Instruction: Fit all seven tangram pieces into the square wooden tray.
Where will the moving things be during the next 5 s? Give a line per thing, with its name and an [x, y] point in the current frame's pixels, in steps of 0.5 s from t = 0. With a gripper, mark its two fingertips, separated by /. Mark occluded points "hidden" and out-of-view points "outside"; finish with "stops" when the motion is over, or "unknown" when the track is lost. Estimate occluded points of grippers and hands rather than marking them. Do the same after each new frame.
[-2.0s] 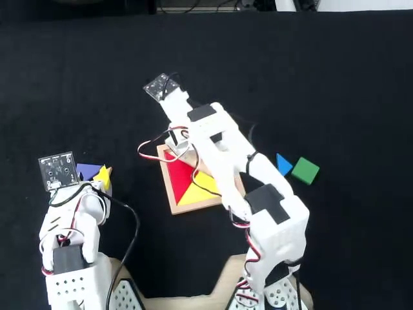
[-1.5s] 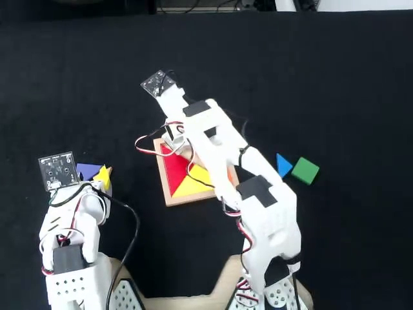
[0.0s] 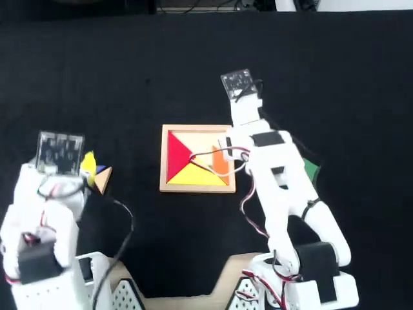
purple triangle: [88, 170] [88, 169] [88, 167] [96, 165] [101, 164] [108, 163] [122, 162] [130, 162] [131, 161] [131, 161] [135, 154]
left gripper: [92, 152]/[85, 155] [84, 163]/[78, 164] [76, 174]/[71, 172] [80, 155]/[73, 153] [91, 137]/[83, 137] [93, 151]/[85, 150] [111, 159]/[104, 157] [128, 154]/[120, 153] [131, 175]/[123, 173] [123, 177]/[116, 174] [121, 159]/[115, 159]

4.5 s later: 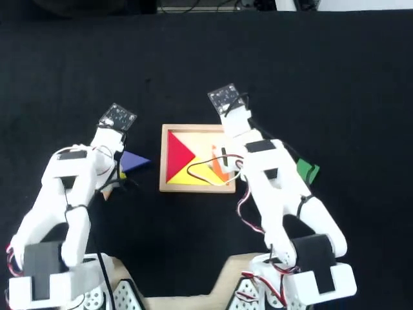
purple triangle: [131, 161] [135, 154] [138, 147] hidden hidden hidden hidden hidden hidden [137, 150] [137, 150]
left gripper: [123, 177]/[116, 174] [121, 159]/[115, 159] [120, 141]/[114, 143] [101, 164]/[95, 167] [82, 187]/[76, 190] [71, 201]/[65, 205] stops
right gripper: [235, 160]/[243, 156] [235, 160]/[243, 156] [235, 160]/[243, 156] [194, 159]/[206, 151] [154, 158]/[169, 145] [128, 158]/[147, 141] [128, 156]/[147, 141] [131, 159]/[148, 143] [132, 159]/[147, 144] stops

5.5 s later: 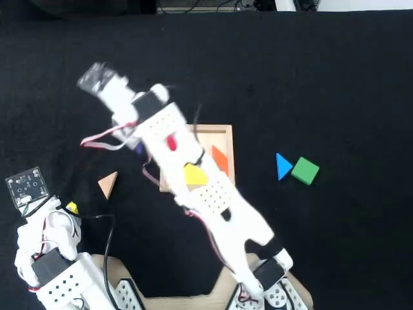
purple triangle: [138, 141] [177, 128] [217, 133] [218, 137] [220, 137] [223, 138] [222, 138] [222, 137] [222, 138] [224, 141] [225, 143]
right gripper: [132, 144]/[145, 134] [171, 130]/[185, 121] [211, 136]/[225, 128] [213, 141]/[226, 132] [215, 143]/[227, 132] [218, 143]/[230, 132] [217, 143]/[230, 132] [217, 142]/[229, 131] [217, 142]/[229, 132] [218, 145]/[230, 135] [217, 148]/[230, 136]

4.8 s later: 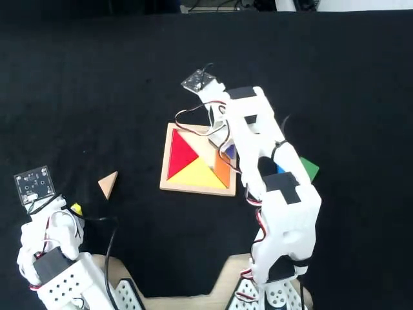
left gripper: [77, 203]/[71, 206] [79, 202]/[73, 205] [79, 202]/[74, 205] [79, 202]/[74, 205] [80, 202]/[74, 205] [80, 202]/[74, 205] [88, 193]/[82, 196] [96, 184]/[91, 186] [105, 174]/[99, 177] [125, 181]/[116, 180] [121, 187]/[109, 185]
right gripper: [218, 147]/[230, 136] [216, 148]/[230, 136] [215, 149]/[230, 137] [214, 147]/[232, 134] [207, 147]/[226, 134] [203, 150]/[223, 138] [231, 150]/[251, 139] [260, 150]/[278, 141] [288, 149]/[306, 142] [275, 174]/[289, 168] [265, 182]/[276, 177]

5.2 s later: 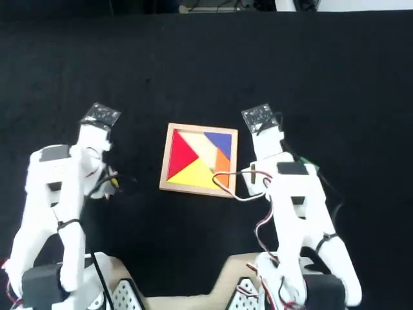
small tan triangle: [108, 183] [108, 183] [108, 183] [108, 183] [108, 183] [108, 184] [115, 183] [151, 173] [188, 164] [209, 157] [209, 157]
left gripper: [117, 189]/[105, 187] [125, 187]/[103, 184] [121, 183]/[102, 180] [119, 187]/[101, 182] [119, 189]/[101, 183] [118, 189]/[102, 183] [123, 187]/[110, 181] [160, 176]/[146, 170] [197, 165]/[183, 159] [219, 158]/[204, 152] [221, 157]/[204, 151]
right gripper: [261, 185]/[272, 180] [259, 187]/[269, 181] [259, 187]/[269, 181] [259, 187]/[269, 181] [259, 187]/[269, 181] [259, 187]/[269, 181] [260, 186]/[271, 181] [268, 182]/[279, 178] [275, 178]/[286, 174] [280, 175]/[291, 172] [280, 175]/[291, 172]

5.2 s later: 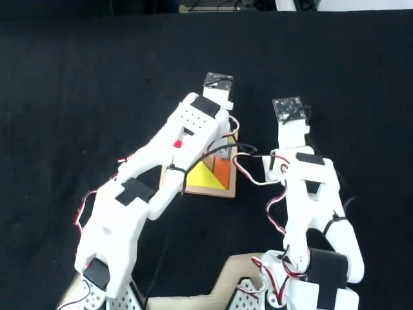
left gripper: [222, 157]/[204, 150] [214, 150]/[200, 145] [206, 143]/[195, 140] [201, 137]/[194, 135] [203, 134]/[196, 132] [201, 131]/[194, 129] [192, 129]/[185, 127] [180, 129]/[173, 128] [165, 105]/[157, 104] [138, 124]/[130, 125] [108, 156]/[101, 159]
right gripper: [280, 175]/[291, 172] [280, 175]/[291, 172] [280, 175]/[291, 172] [280, 175]/[291, 172] [280, 175]/[291, 172] [280, 175]/[291, 172] [280, 175]/[291, 172] [280, 175]/[291, 172] [285, 170]/[297, 166] [294, 176]/[307, 166] [305, 185]/[319, 169]

